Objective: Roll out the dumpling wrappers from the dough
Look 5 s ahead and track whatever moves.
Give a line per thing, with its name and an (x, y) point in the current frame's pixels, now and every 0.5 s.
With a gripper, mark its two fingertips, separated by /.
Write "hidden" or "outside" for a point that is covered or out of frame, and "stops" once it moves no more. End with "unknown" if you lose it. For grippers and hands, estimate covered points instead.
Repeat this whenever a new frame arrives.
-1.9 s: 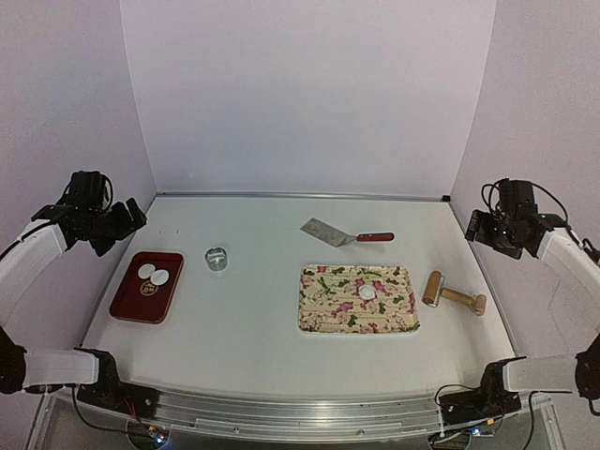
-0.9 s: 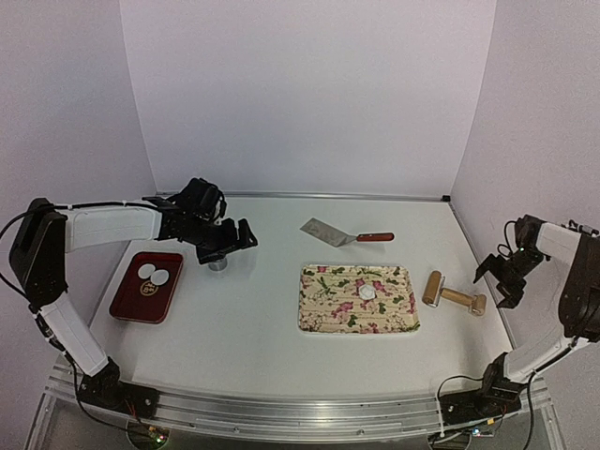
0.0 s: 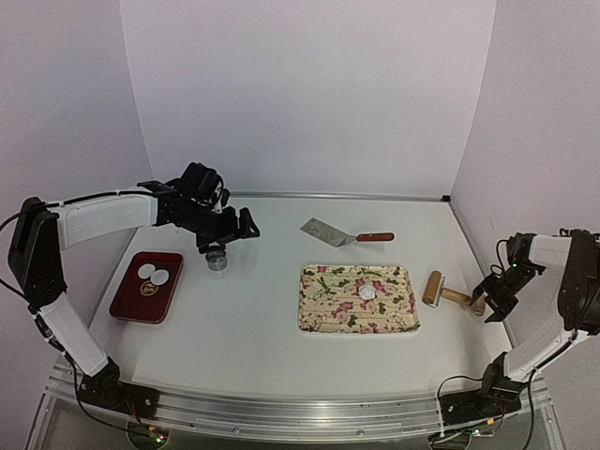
wooden double-ended roller: (451, 294) (450, 291) (449, 287) (445, 267) (434, 223) (387, 211) (318, 221) (305, 222) (286, 214) (280, 198) (281, 189)
left gripper: (246, 208)/(259, 234) (244, 208)/(258, 234) (243, 207)/(257, 234) (250, 204)/(255, 228) (270, 195)/(253, 216) (288, 199)/(262, 218) (303, 211)/(278, 229) (304, 216)/(285, 225) (283, 204)/(269, 211) (273, 184)/(266, 198) (272, 176)/(268, 193)
right gripper: (470, 304)/(486, 322) (469, 303)/(483, 318) (468, 302)/(480, 314) (464, 286)/(474, 296) (454, 246)/(464, 258) (410, 231)/(421, 242) (343, 233)/(358, 241) (331, 234)/(347, 242) (326, 205)/(346, 227) (317, 184)/(335, 214) (306, 175)/(322, 205)

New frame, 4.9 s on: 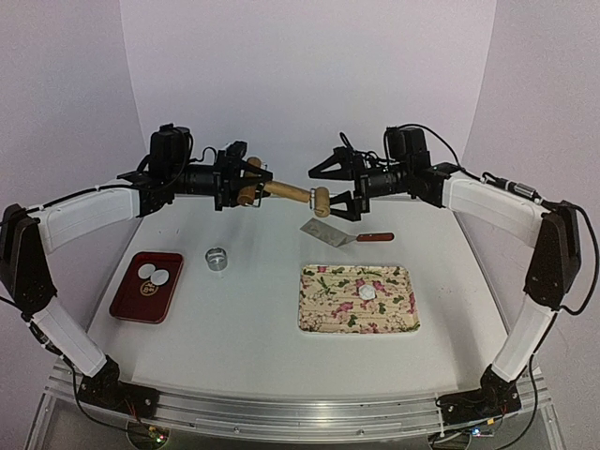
wooden double-ended roller: (281, 189) (280, 188) (279, 197) (324, 225) (381, 264) (393, 278) (387, 276) (380, 274) (378, 274) stops
left gripper: (272, 175)/(268, 192) (271, 177)/(269, 194) (274, 185)/(267, 206) (274, 214)/(255, 234) (289, 258)/(264, 270) (309, 282)/(289, 288) (309, 285)/(297, 290) (306, 286)/(301, 291) stops
right gripper: (308, 173)/(327, 207) (299, 179)/(306, 201) (295, 189)/(297, 204) (335, 212)/(342, 225) (385, 246)/(397, 255) (396, 258)/(409, 266) (389, 257)/(401, 264) (381, 256)/(392, 263) (379, 257)/(391, 263) stops

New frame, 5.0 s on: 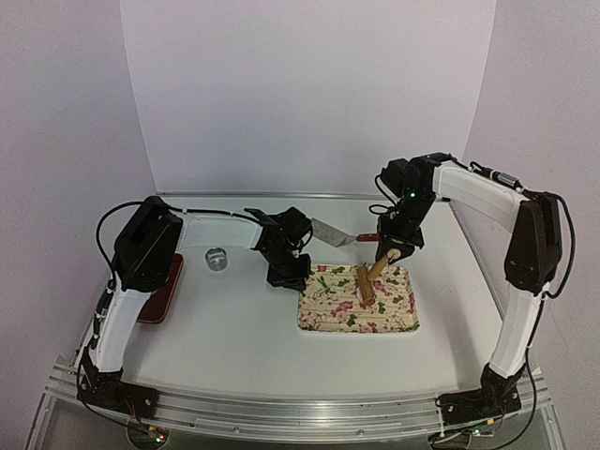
right gripper: (376, 259)/(388, 264) (375, 260)/(387, 265) (373, 261)/(385, 266) (376, 262)/(388, 267) (376, 262)/(389, 268) (373, 263)/(385, 267) (374, 263)/(387, 268) (377, 263)/(389, 269) (380, 264)/(392, 271) (383, 265)/(395, 272) (386, 265)/(398, 273)

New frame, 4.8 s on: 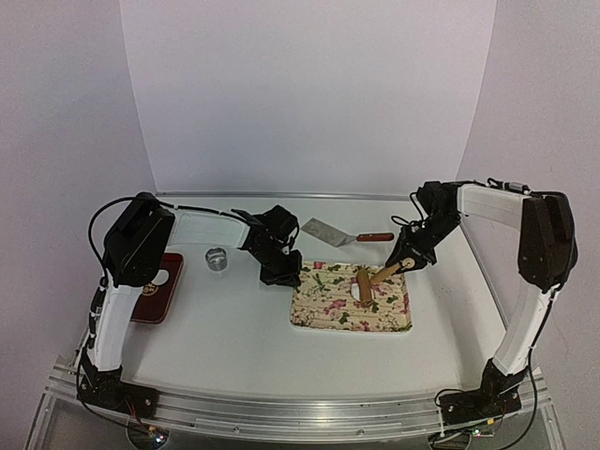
wooden double-ended roller: (380, 280) (383, 280) (386, 280) (389, 277) (393, 263) (387, 266) (382, 269) (378, 283) (378, 290) stops
floral tray: (351, 297) (351, 297) (351, 297) (349, 296) (341, 290) (342, 293) (342, 301) (343, 306) stops
white dough piece: (360, 292) (363, 292) (365, 292) (365, 290) (363, 284) (363, 288) (365, 299) (365, 305) (365, 305) (361, 306) (358, 308)
left gripper: (301, 281)/(297, 287) (301, 281)/(297, 287) (301, 281)/(297, 287) (299, 280)/(295, 285) (292, 274)/(289, 279) (294, 273)/(291, 279) (301, 273)/(297, 278) stops
right gripper: (385, 265)/(397, 273) (389, 266)/(400, 274) (391, 266)/(403, 275) (394, 262)/(405, 271) (398, 247)/(409, 256) (389, 249)/(402, 256) (382, 254)/(395, 255) (378, 269)/(390, 266) (379, 277)/(391, 273) (372, 280)/(385, 276) (367, 282)/(380, 278)

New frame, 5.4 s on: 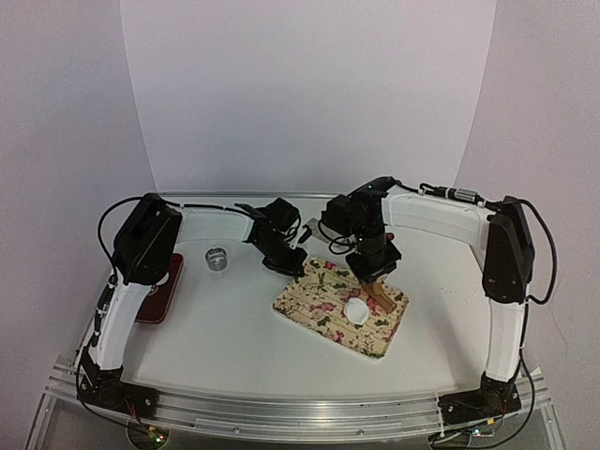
wooden double-ended roller: (377, 289) (363, 291) (358, 293) (359, 298) (358, 299) (359, 299) (359, 299) (361, 296) (367, 289) (374, 283) (380, 278)
white dough piece: (356, 310) (356, 309) (356, 309) (356, 309) (356, 309) (356, 309) (355, 309) (357, 306) (363, 300) (370, 293) (375, 289)
right gripper: (364, 283)/(377, 279) (361, 278)/(372, 274) (357, 281)/(368, 277) (357, 288)/(368, 283) (356, 291)/(367, 286) (355, 293)/(366, 288) (354, 294)/(366, 290) (355, 291)/(367, 287) (360, 285)/(372, 281) (367, 278)/(378, 274) (373, 273)/(384, 269)

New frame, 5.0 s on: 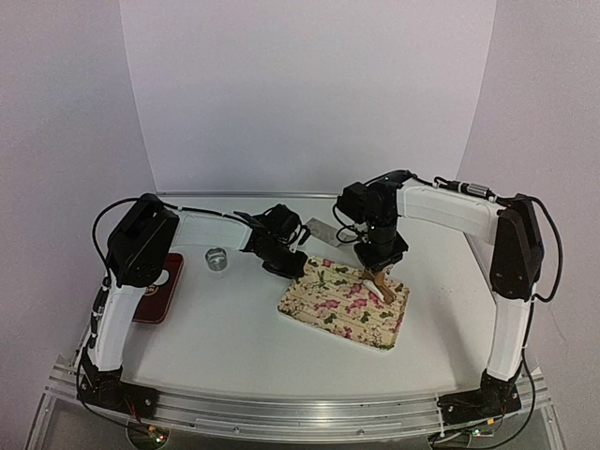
wooden double-ended roller: (380, 278) (381, 278) (374, 284) (375, 279) (374, 280) (371, 284) (369, 288) (370, 290) (375, 287) (367, 278) (366, 278)
floral tray: (344, 302) (344, 302) (336, 305) (336, 306) (335, 307) (334, 308) (332, 308) (332, 308) (333, 307) (337, 303) (337, 303)
white dough piece: (375, 289) (376, 289) (366, 295) (365, 297) (364, 299) (362, 300) (361, 301) (360, 301) (366, 297) (368, 292) (368, 292)
left gripper: (303, 274)/(299, 278) (303, 274)/(299, 278) (298, 273)/(294, 278) (292, 278)/(287, 282) (289, 282)/(283, 285) (287, 284)/(281, 288) (284, 287)/(280, 291) stops

